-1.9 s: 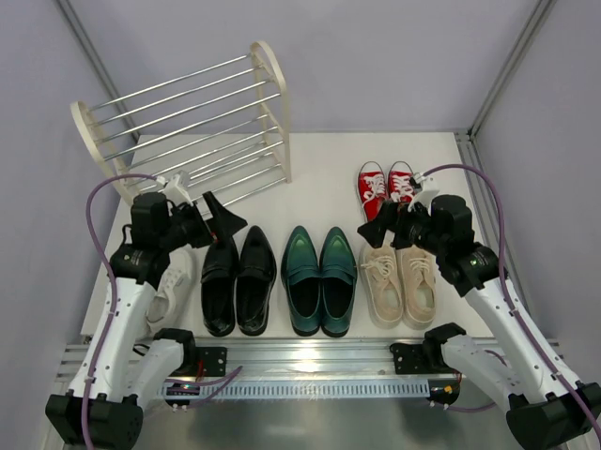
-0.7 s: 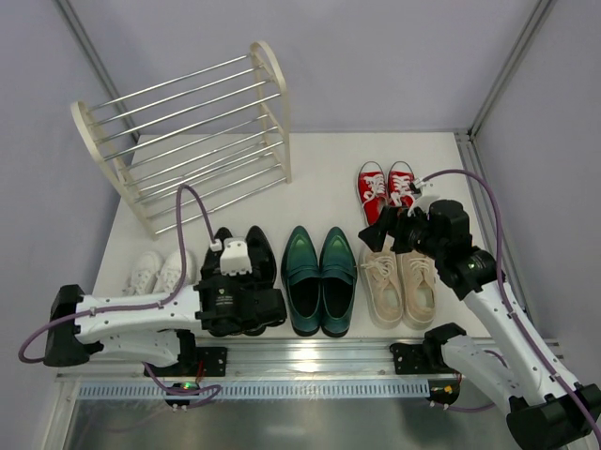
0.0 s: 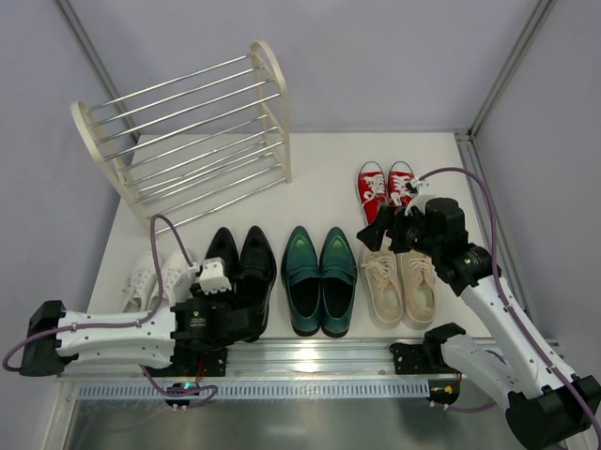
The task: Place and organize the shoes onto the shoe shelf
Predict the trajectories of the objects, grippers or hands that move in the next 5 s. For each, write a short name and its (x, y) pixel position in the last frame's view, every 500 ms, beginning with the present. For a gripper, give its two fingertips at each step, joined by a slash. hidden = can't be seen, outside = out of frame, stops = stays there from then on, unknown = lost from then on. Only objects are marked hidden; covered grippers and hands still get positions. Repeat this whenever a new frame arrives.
black loafer: (220, 281) (220, 281) (219, 282) (224, 279) (235, 248) (233, 229) (230, 211) (240, 180) (237, 170) (232, 163) (227, 161)
black loafer: (255, 281) (255, 281) (256, 281) (260, 279) (273, 247) (268, 228) (262, 205) (269, 173) (267, 162) (263, 155) (257, 153)
robot's left gripper: (221, 294)/(248, 289) (230, 290)/(259, 289) (229, 289)/(253, 288) (238, 292)/(239, 292) (252, 259)/(253, 259) (252, 240)/(253, 240) (250, 217)/(251, 217) (258, 186)/(259, 186) (255, 178)/(255, 178) (254, 170)/(255, 170) (249, 168)/(250, 168)

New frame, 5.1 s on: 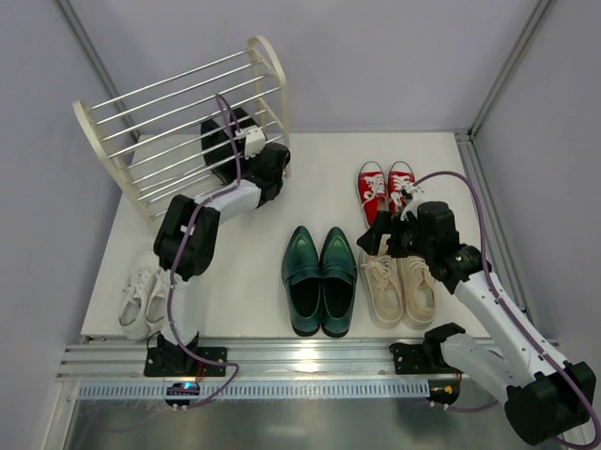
white sneaker: (140, 295) (140, 295) (140, 295) (140, 295) (140, 295) (140, 295) (140, 295) (140, 295) (151, 293) (190, 280) (225, 269)
white sneaker: (171, 290) (171, 290) (171, 290) (171, 290) (171, 290) (171, 290) (171, 290) (173, 290) (181, 290) (218, 279) (252, 269)
robot's left gripper: (248, 168)/(249, 167) (237, 159)/(256, 150) (224, 156)/(253, 142) (165, 236)/(200, 226) (160, 267)/(197, 259) (131, 293)/(164, 275) (128, 308)/(158, 288) (145, 308)/(165, 295) (168, 302)/(169, 302) (197, 300)/(198, 300) (243, 277)/(244, 277)
robot's right gripper: (359, 241)/(386, 241) (359, 241)/(386, 241) (358, 242)/(385, 242) (344, 259)/(367, 255) (326, 286)/(348, 275) (327, 292)/(347, 278) (331, 294)/(351, 281) (334, 293)/(355, 280) (339, 293)/(361, 280) (344, 294)/(366, 281) (344, 291)/(368, 279)

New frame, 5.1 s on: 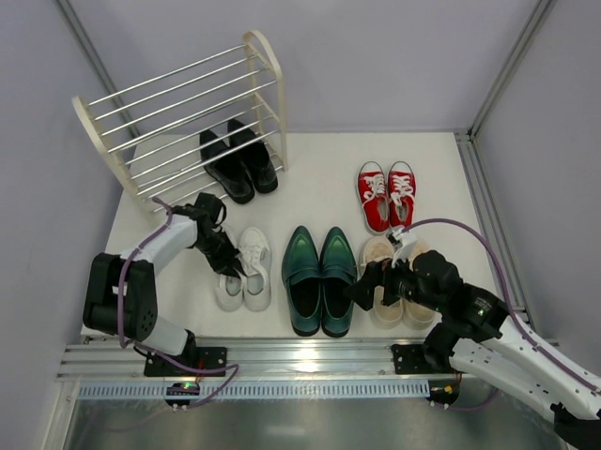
white sneaker: (226, 268) (227, 268) (227, 268) (227, 268) (227, 268) (227, 266) (229, 265) (222, 264) (188, 242) (176, 229) (171, 210)
white sneaker: (254, 268) (255, 268) (255, 268) (255, 268) (256, 267) (256, 265) (256, 261) (248, 259) (218, 234) (206, 222) (198, 203)
robot's left gripper: (244, 276)/(245, 276) (228, 260)/(243, 252) (218, 271)/(243, 267) (230, 270)/(255, 268) (228, 282)/(249, 279) (235, 270)/(253, 267) (235, 266)/(246, 264) (233, 268)/(233, 267) (203, 243)/(204, 242) (196, 229)/(197, 228) (190, 205)/(191, 205)
robot's right gripper: (344, 290)/(368, 278) (341, 288)/(368, 278) (340, 275)/(368, 267) (338, 273)/(368, 266) (340, 271)/(370, 265) (341, 273)/(371, 267) (341, 274)/(371, 268) (341, 273)/(371, 268) (341, 273)/(371, 266) (337, 275)/(366, 266) (337, 276)/(366, 266)

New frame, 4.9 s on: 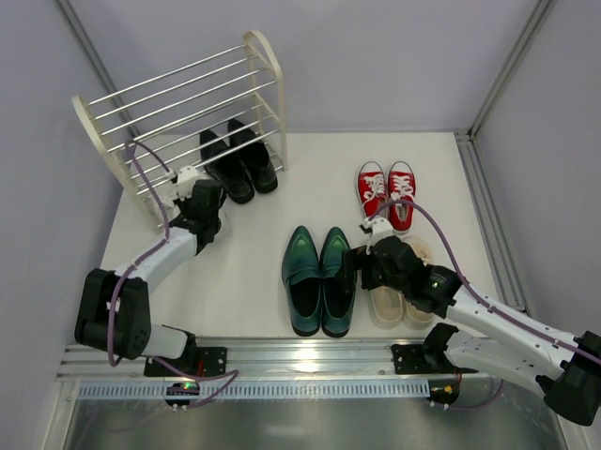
white sneaker: (172, 213) (167, 204) (163, 197) stops
white sneaker: (199, 205) (194, 194) (190, 187) (190, 186) (190, 186) (190, 186) (190, 186) (190, 186) (190, 186) (190, 186) hidden
green loafer: (301, 280) (301, 280) (301, 280) (301, 280) (301, 280) (301, 280) (301, 280) (302, 280) (291, 277) (232, 215) (184, 183)
green loafer: (338, 282) (338, 282) (338, 282) (338, 282) (338, 282) (338, 282) (338, 282) (338, 282) (327, 280) (272, 209) (222, 175)
robot's left gripper: (193, 210)/(193, 210) (185, 198)/(185, 197) (179, 184)/(180, 184) (167, 192)/(186, 186) (169, 182)/(200, 169) (271, 233)/(300, 232) (305, 280)/(333, 282) (320, 300)/(344, 303) (318, 300)/(319, 300) (260, 237)/(261, 236) (209, 196)/(211, 196)
robot's right gripper: (337, 276)/(366, 266) (336, 278)/(365, 268) (336, 277)/(365, 267) (336, 276)/(365, 266) (337, 274)/(365, 264) (367, 261)/(400, 265) (384, 258)/(417, 268) (385, 257)/(419, 267) (385, 258)/(419, 266) (386, 258)/(420, 266) (382, 256)/(417, 261)

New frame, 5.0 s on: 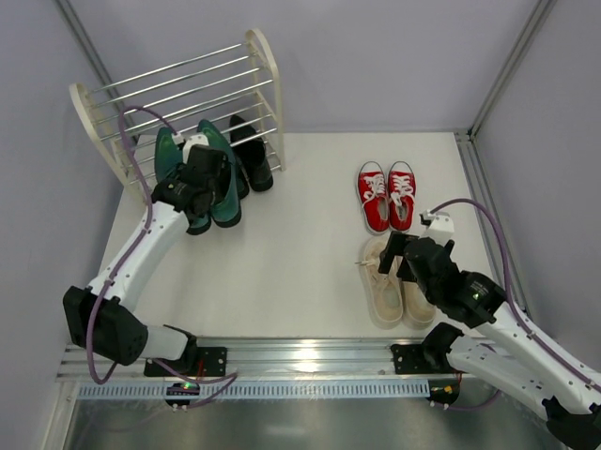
green loafer: (180, 181) (157, 134) (134, 143) (132, 144) (130, 143) (130, 143) (134, 148) stops
green loafer: (218, 173) (194, 125) (169, 136) stops
red sneaker: (373, 197) (373, 197) (373, 197) (373, 197) (373, 197) (373, 197) (373, 197) (373, 197) (373, 197) (368, 197) (321, 206)
red sneaker: (401, 197) (401, 197) (401, 197) (401, 197) (401, 197) (401, 197) (401, 197) (401, 197) (401, 197) (394, 197) (349, 200)
robot's left gripper: (206, 194)/(207, 194) (183, 146)/(184, 146) (158, 153)/(159, 153) (155, 156)/(156, 155) (143, 140)/(154, 135) (139, 139)/(162, 128) (209, 155)/(241, 146) (235, 205)/(266, 201) (222, 236)/(252, 230) (210, 247)/(239, 239) (190, 254)/(220, 244)
robot's right gripper: (382, 254)/(417, 259) (377, 253)/(412, 256) (371, 247)/(406, 248) (367, 246)/(401, 247) (365, 245)/(399, 245) (365, 244)/(399, 244) (395, 229)/(428, 240) (392, 201)/(425, 212) (383, 211)/(406, 214) (388, 215)/(389, 215) (336, 203)/(337, 203)

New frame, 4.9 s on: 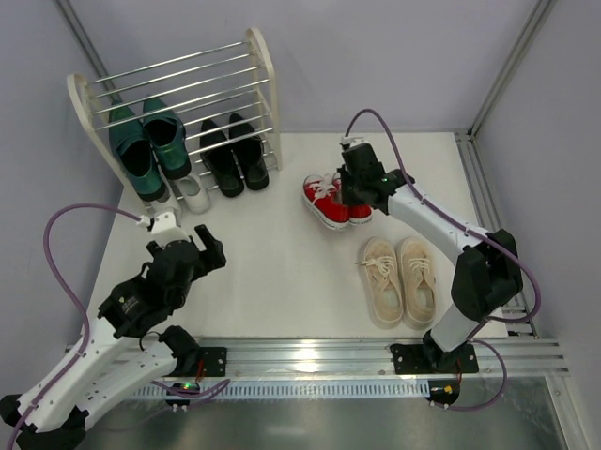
red sneaker: (325, 202) (295, 241) (283, 257) (283, 256) (272, 251) (272, 250) (272, 250) (272, 248) (267, 237) (232, 194) (218, 163)
red sneaker: (352, 196) (323, 235) (311, 250) (310, 250) (303, 249) (303, 249) (303, 249) (303, 247) (299, 237) (268, 189) (250, 158)
robot's left gripper: (191, 252)/(221, 243) (189, 259)/(219, 249) (197, 262)/(226, 252) (204, 264)/(231, 255) (218, 265)/(243, 258) (252, 257)/(277, 256) (275, 260)/(295, 263) (284, 253)/(288, 254) (280, 244)/(280, 244) (252, 194)/(253, 194) (236, 165)/(236, 165)
robot's right gripper: (346, 198)/(347, 198) (301, 262)/(302, 262) (291, 264)/(312, 257) (296, 261)/(301, 259) (274, 255)/(290, 253) (292, 229)/(324, 228) (354, 234)/(388, 238) (361, 240)/(395, 244) (365, 245)/(399, 249) (374, 247)/(408, 251) (381, 250)/(416, 254)

